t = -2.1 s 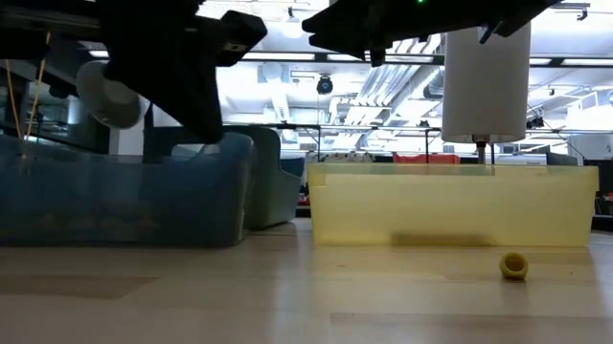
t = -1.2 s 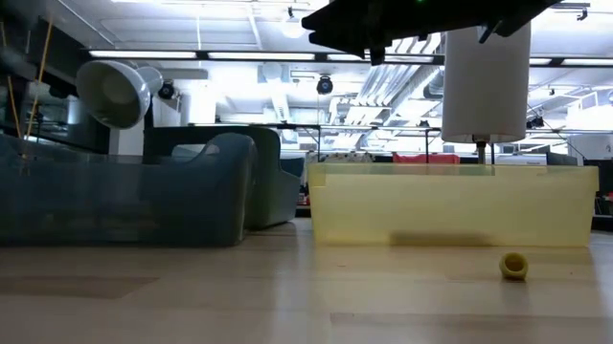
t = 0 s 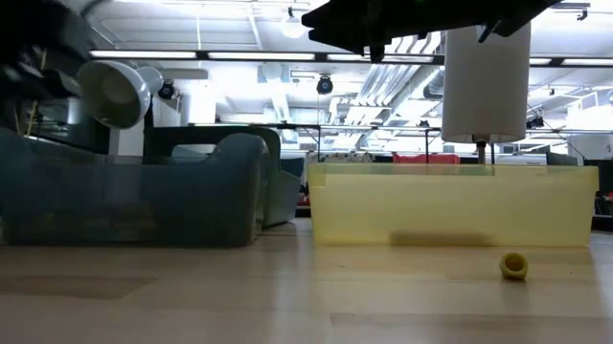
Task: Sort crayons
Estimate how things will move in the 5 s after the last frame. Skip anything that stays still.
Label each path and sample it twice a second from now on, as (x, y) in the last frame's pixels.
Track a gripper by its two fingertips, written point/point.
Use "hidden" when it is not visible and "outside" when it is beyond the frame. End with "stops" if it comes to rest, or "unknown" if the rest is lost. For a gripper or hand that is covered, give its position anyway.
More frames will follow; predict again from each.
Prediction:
translucent blue-gray bin: (132, 190) (132, 190) (132, 190) (132, 190) (132, 190) (134, 190) (143, 190) (151, 190) stops
red crayon: hidden hidden hidden hidden hidden hidden hidden (32, 4) (122, 31) (217, 56) (238, 51)
robot's left gripper: outside outside outside outside outside outside outside outside (196, 1)/(196, 1) (219, 44)/(219, 44) (244, 52)/(244, 52)
robot's right gripper: (302, 23)/(308, 36) (302, 23)/(308, 36) (302, 23)/(308, 36) (302, 23)/(308, 36) (302, 23)/(308, 35) (302, 23)/(308, 36) (302, 23)/(308, 36) (302, 23)/(308, 35) (302, 23)/(308, 35) (295, 9)/(300, 23) (249, 23)/(255, 38)

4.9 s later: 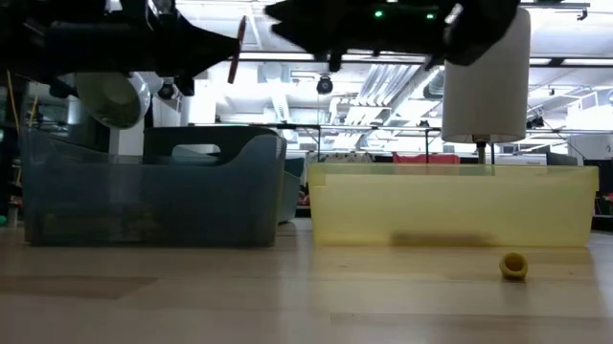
red crayon: (237, 50) (243, 54) (243, 48) (253, 48) (317, 76) (385, 150) hidden hidden hidden hidden hidden
robot's left gripper: (240, 48)/(240, 48) (245, 51)/(245, 51) (245, 45)/(245, 45) (237, 56)/(235, 49) (209, 37)/(205, 24) (207, 30)/(202, 17) (207, 33)/(202, 20) (207, 36)/(202, 24) (207, 44)/(202, 32) stops
robot's right gripper: (263, 13)/(268, 29) (234, 20)/(241, 37) (238, 30)/(238, 31) (249, 32)/(249, 33) (307, 69)/(307, 69) (386, 188)/(386, 188) (397, 197)/(397, 197) (428, 174)/(425, 170) (462, 102)/(470, 93) (507, 95)/(511, 98) outside

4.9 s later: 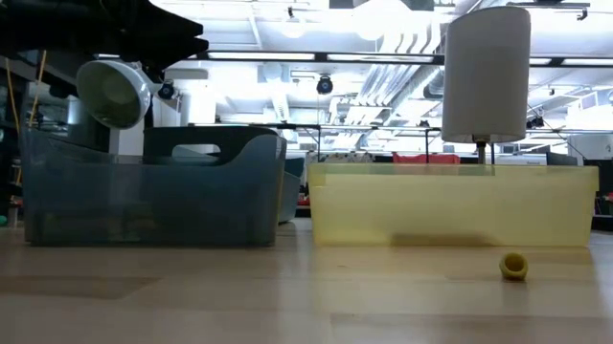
dark red crayon: hidden hidden hidden hidden hidden hidden hidden hidden hidden (366, 82) (367, 69)
robot's right gripper: outside outside outside outside outside outside outside outside outside (349, 130)/(349, 130) (401, 91)/(401, 91)

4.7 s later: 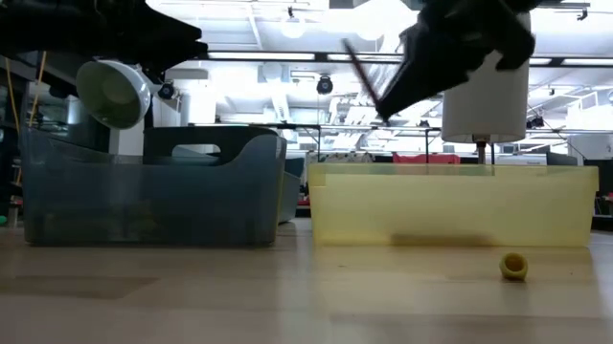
dark red crayon: (366, 82) (368, 61) (369, 40) hidden hidden hidden hidden hidden hidden hidden hidden
robot's left gripper: (206, 47)/(200, 35) (206, 33)/(201, 21) (206, 35)/(201, 23) (206, 34)/(201, 22) (206, 34)/(201, 22) (206, 35)/(201, 22) (206, 35)/(201, 22) (206, 35)/(201, 23) (196, 9)/outside outside (194, 1)/outside
robot's right gripper: (381, 114)/(381, 114) (384, 81)/(384, 81) (369, 62)/(369, 62) (394, 136)/(394, 136) (419, 199)/(419, 199) (436, 224)/(436, 224) (441, 231)/(441, 231) (466, 206)/(461, 200) (429, 122)/(432, 122) outside (341, 22)/(348, 35)

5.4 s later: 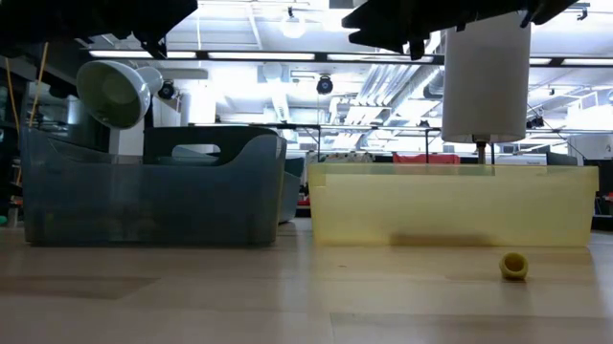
robot's left gripper: (194, 3)/outside (194, 5)/outside outside outside outside outside outside outside outside outside outside

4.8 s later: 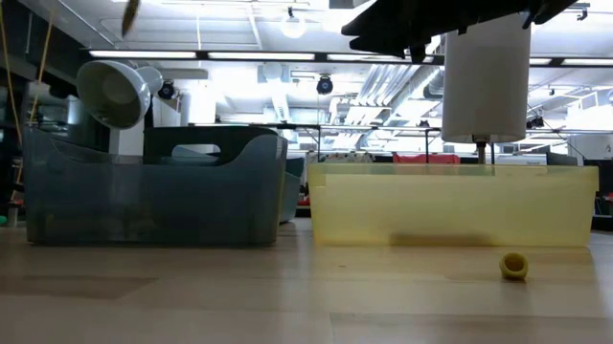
yellow crayon: (133, 5) (195, 87) (179, 151) (166, 196) (159, 214) (153, 228) stops
robot's left gripper: outside (212, 54)/(212, 54) (180, 107)/(180, 107) (193, 194)/(193, 194) (192, 218)/(184, 220) (238, 79)/(223, 69) (237, 52)/(228, 42) (210, 41)/(202, 29) (209, 40)/(201, 28) (209, 42)/(201, 30) (208, 45)/(200, 33)
robot's right gripper: (341, 32)/(349, 45) (344, 52)/(352, 61) (343, 55)/(353, 64) (338, 49)/(346, 63) (339, 51)/(346, 65) (339, 55)/(347, 68) (340, 59)/(348, 72) (341, 61)/(349, 73) (348, 85)/(356, 95) (413, 151)/(432, 152) (490, 199)/(513, 195)

